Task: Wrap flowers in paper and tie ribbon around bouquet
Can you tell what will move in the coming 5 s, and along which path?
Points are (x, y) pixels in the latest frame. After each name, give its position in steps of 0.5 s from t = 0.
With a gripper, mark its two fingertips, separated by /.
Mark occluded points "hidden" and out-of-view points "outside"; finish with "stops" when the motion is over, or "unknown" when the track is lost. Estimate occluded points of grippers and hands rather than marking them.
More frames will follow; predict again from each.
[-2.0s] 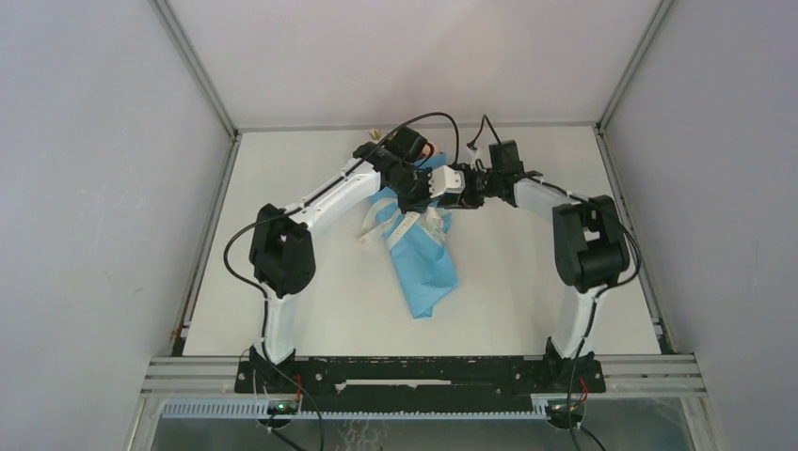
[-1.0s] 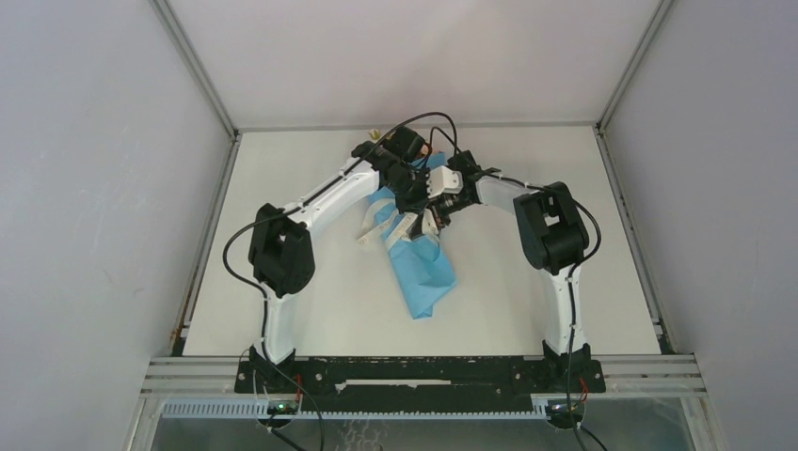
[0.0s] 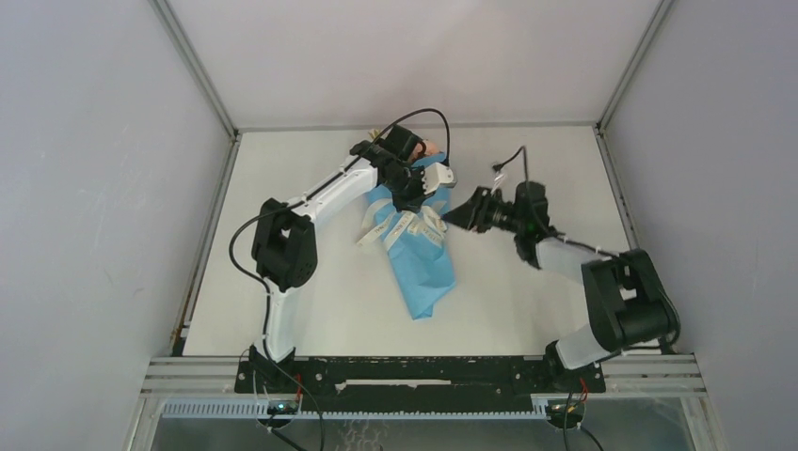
bouquet in blue paper: (413, 219) (413, 219) (413, 219) (413, 219) (413, 217) (413, 216) (413, 216) (410, 214) (401, 210) stops
cream printed ribbon: (404, 224) (404, 224) (404, 224) (402, 224) (399, 225) (400, 229) (407, 232) (411, 231) (409, 226) (387, 229) (388, 225)
robot's left gripper: (419, 212)/(419, 212) (419, 211)/(419, 211) (420, 212)/(420, 212) (420, 212)/(420, 212) (417, 211)/(417, 211) (400, 198)/(405, 222) (363, 233)/(368, 256) (353, 232)/(353, 232) (319, 235)/(320, 237) (390, 179)/(396, 206) (413, 207)/(413, 210)
robot's right gripper: (442, 216)/(447, 216) (419, 231)/(424, 231) (414, 222)/(422, 222) (410, 225)/(417, 225) (410, 231)/(410, 231) (411, 238)/(411, 238) (415, 241)/(415, 241) (451, 207)/(451, 207) (478, 204)/(478, 204) (409, 194)/(409, 194) (409, 184)/(409, 184)

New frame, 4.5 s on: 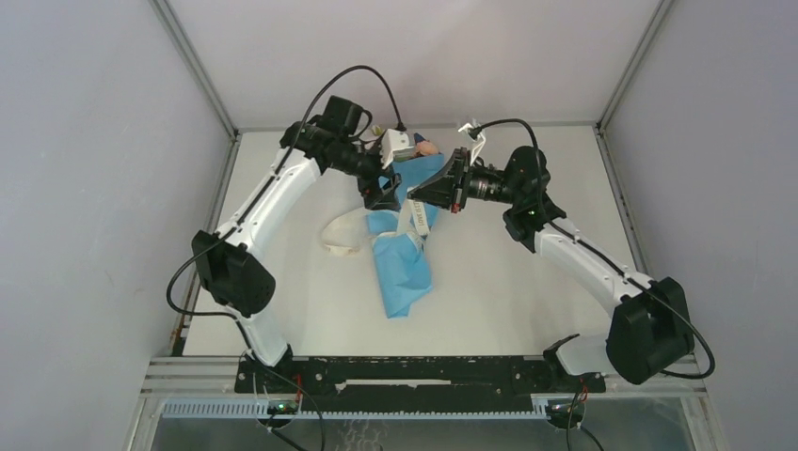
cream printed ribbon: (385, 229) (388, 224) (390, 221) (390, 221) (395, 222) (404, 221) (409, 214) (410, 216) (408, 220) (403, 227) (399, 234)
robot's left gripper: (394, 179)/(399, 207) (413, 208)/(413, 209) (415, 194)/(415, 194) (419, 187)/(419, 187) (384, 190)/(394, 207) (354, 219)/(360, 241) (338, 233)/(338, 233) (306, 233)/(306, 233) (286, 228)/(286, 228) (320, 218)/(328, 246) (350, 201)/(360, 227)
robot's right gripper: (409, 193)/(409, 193) (409, 184)/(409, 184) (425, 198)/(435, 184) (398, 206)/(406, 196) (405, 197)/(405, 197) (408, 197)/(408, 197) (441, 190)/(441, 190) (487, 221)/(487, 221) (476, 226)/(476, 226) (436, 269)/(440, 269) (456, 233)/(481, 227)

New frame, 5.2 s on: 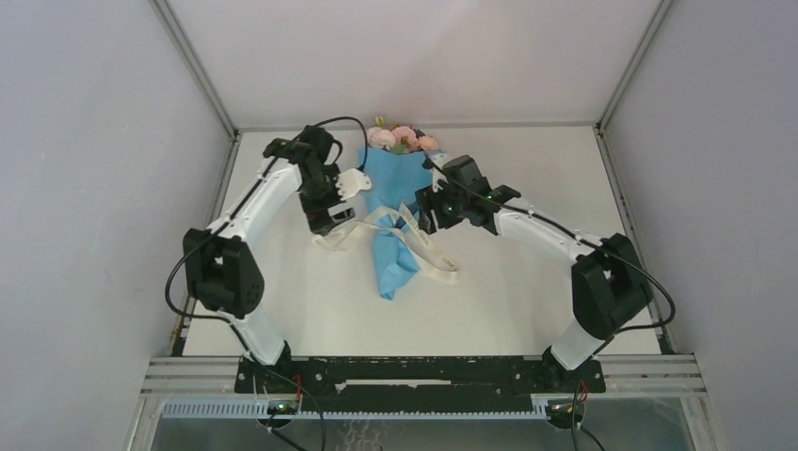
cream printed ribbon: (397, 237) (391, 239) (392, 240) (393, 242) (398, 240) (395, 237) (397, 236) (400, 230) (396, 220) (383, 214) (372, 213)
robot's left gripper: (317, 204)/(326, 234) (259, 229)/(267, 261) (300, 205)/(316, 234) (341, 205)/(353, 235) (369, 210)/(381, 226) (378, 222)/(378, 222) (385, 216)/(394, 230) (385, 220)/(385, 220) (313, 181)/(313, 181) (318, 181)/(339, 204) (402, 144)/(412, 179)
robot's right gripper: (421, 225)/(439, 217) (406, 228)/(418, 221) (412, 224)/(412, 224) (419, 213)/(419, 213) (433, 214)/(433, 214) (453, 179)/(453, 179) (455, 183)/(455, 183) (455, 184)/(455, 184) (470, 165)/(470, 165) (427, 147)/(427, 147) (408, 125)/(408, 125)

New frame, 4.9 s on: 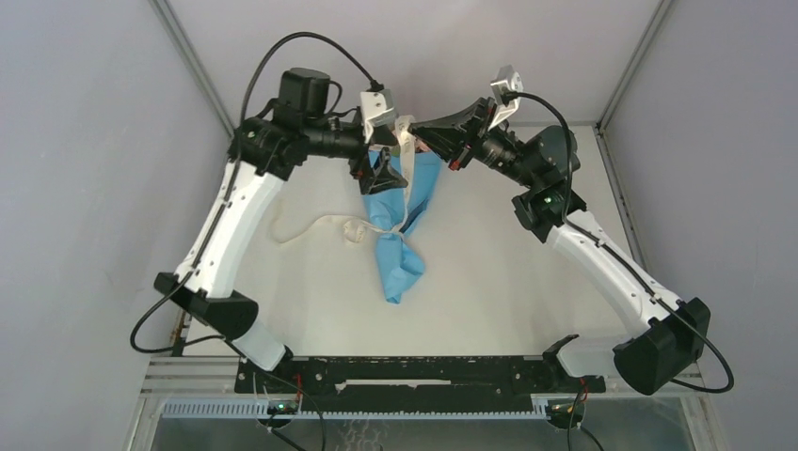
cream printed ribbon: (373, 209) (369, 228) (368, 233) (368, 233) (363, 211) (356, 201) (358, 188) (358, 179) (355, 175) (361, 183) (372, 195)
robot's left gripper: (398, 144)/(407, 181) (412, 158)/(412, 158) (353, 192)/(369, 207) (370, 230)/(372, 231) (375, 160)/(375, 160) (368, 122)/(368, 122) (379, 115)/(379, 115) (381, 103)/(381, 103) (359, 85)/(359, 85) (386, 112)/(386, 112) (394, 113)/(394, 113)
robot's right gripper: (409, 127)/(409, 127) (408, 122)/(408, 122) (401, 206)/(411, 204) (406, 228)/(416, 226) (404, 221)/(412, 212) (376, 232)/(383, 219) (366, 227)/(371, 217) (376, 241)/(381, 237) (383, 228)/(388, 224) (389, 222)/(401, 202) (379, 184)/(396, 163)

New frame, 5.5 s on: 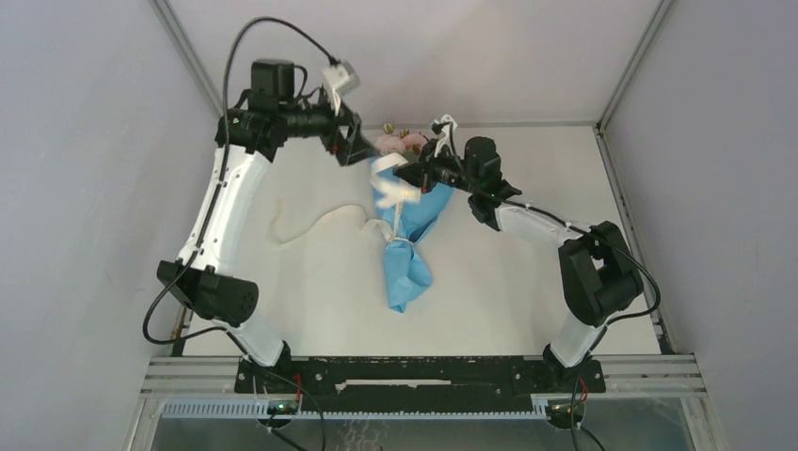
bouquet in blue paper: (407, 209) (418, 206) (429, 203) (431, 199) (434, 197) (417, 191) (413, 194) (410, 196) (408, 196) (411, 197) (422, 213)
cream printed ribbon: (377, 211) (388, 211) (400, 211) (406, 211) (415, 213) (410, 225) (394, 230) (382, 239) stops
robot's left gripper: (363, 124)/(380, 152) (371, 208)/(374, 238) (387, 216)/(389, 230) (389, 218)/(394, 237) (397, 224)/(397, 224) (360, 223)/(360, 223) (360, 232)/(360, 232) (377, 236)/(377, 236) (380, 242)/(380, 242) (379, 243)/(379, 243) (380, 232)/(380, 232)
robot's right gripper: (395, 170)/(395, 170) (401, 166)/(401, 166) (414, 168)/(414, 168) (423, 172)/(423, 172) (443, 180)/(443, 180) (486, 222)/(486, 222) (480, 226)/(493, 237) (425, 209)/(440, 202) (407, 239)/(414, 231) (407, 231)/(407, 231) (448, 229)/(448, 229)

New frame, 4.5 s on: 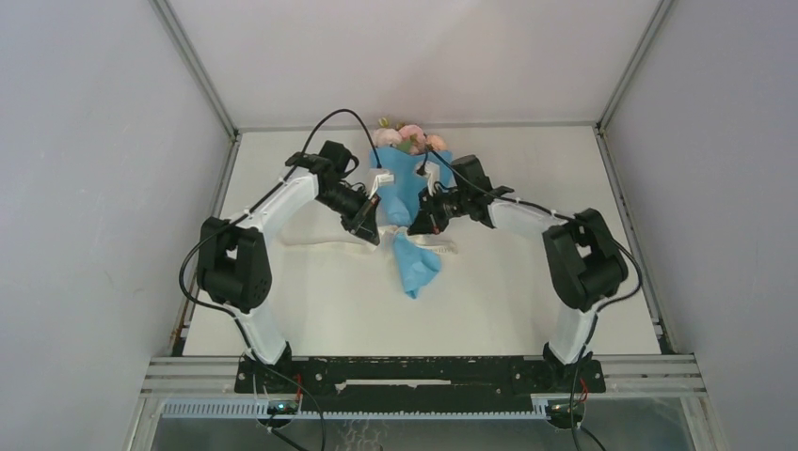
bouquet in blue paper: (411, 197) (423, 214) (416, 221) stops
cream printed ribbon: (378, 240) (384, 244) (393, 251) (395, 253) (395, 254) (395, 254) (393, 251) (391, 250) (391, 248) (392, 248) (398, 250)
robot's left gripper: (379, 243)/(379, 243) (380, 231)/(380, 231) (379, 233)/(379, 233) (380, 234)/(380, 234) (381, 234)/(381, 234) (395, 233)/(395, 233) (408, 223)/(408, 223) (410, 222)/(410, 222) (410, 219)/(410, 219) (389, 219)/(400, 222) (338, 225)/(354, 248)
robot's right gripper: (409, 231)/(409, 231) (442, 235)/(442, 235) (426, 231)/(426, 231) (428, 230)/(431, 229) (452, 252)/(464, 251) (415, 230)/(424, 224) (390, 244)/(398, 238) (394, 232)/(403, 229) (394, 229)/(395, 229) stops

